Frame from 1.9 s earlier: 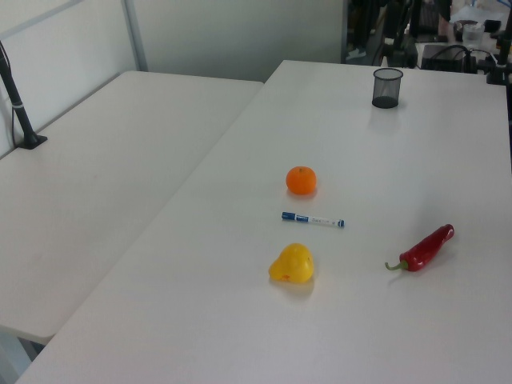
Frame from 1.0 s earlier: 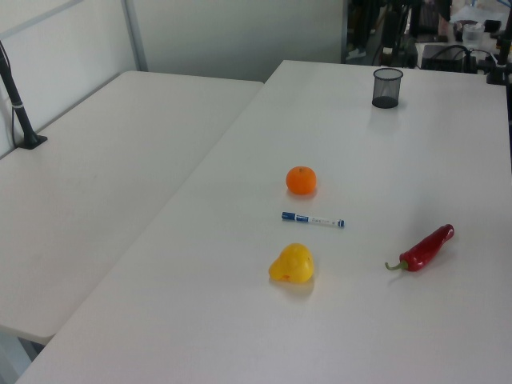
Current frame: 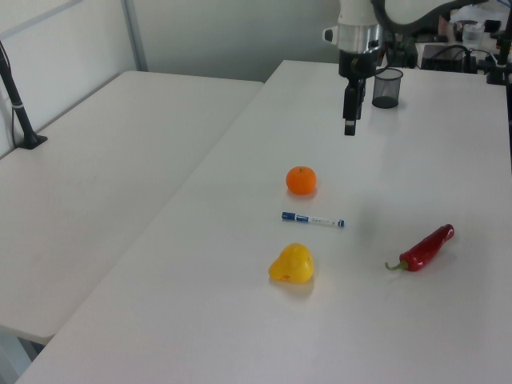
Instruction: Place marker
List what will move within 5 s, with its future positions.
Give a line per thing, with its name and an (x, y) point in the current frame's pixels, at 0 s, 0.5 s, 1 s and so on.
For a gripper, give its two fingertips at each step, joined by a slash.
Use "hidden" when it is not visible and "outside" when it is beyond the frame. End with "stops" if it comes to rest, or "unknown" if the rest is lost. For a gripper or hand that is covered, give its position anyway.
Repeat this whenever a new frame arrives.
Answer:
blue and white marker: (313, 220) (313, 220) (313, 220) (313, 220) (312, 220) (310, 217) (310, 192) (337, 131) (372, 77) (400, 49) (402, 29)
black robot gripper: (350, 134)/(353, 118) (327, 163)/(330, 146) (307, 195)/(311, 176) (295, 216)/(300, 198) (291, 221)/(295, 208) (291, 216)/(293, 209) (291, 191)/(293, 185) (317, 131)/(318, 125) (350, 78)/(352, 73) (379, 52)/(380, 46) (381, 25)/(383, 20)

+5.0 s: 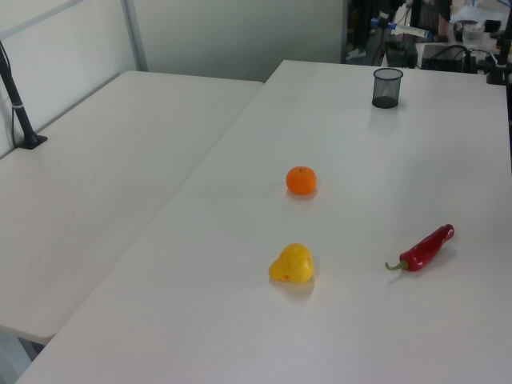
blue and white marker: (402, 29) (390, 27) (390, 26) (389, 39) (385, 54) (384, 63) (388, 81) stops
black robot gripper: (382, 26)/(383, 21) (374, 19)/(376, 15) (378, 14)/(381, 10) (378, 25)/(382, 22) (374, 40)/(378, 37) (374, 48)/(379, 46) (367, 52)/(383, 44) (370, 31)/(385, 24) (373, 12)/(390, 8) (382, 8)/(399, 4) (382, 23)/(403, 19)

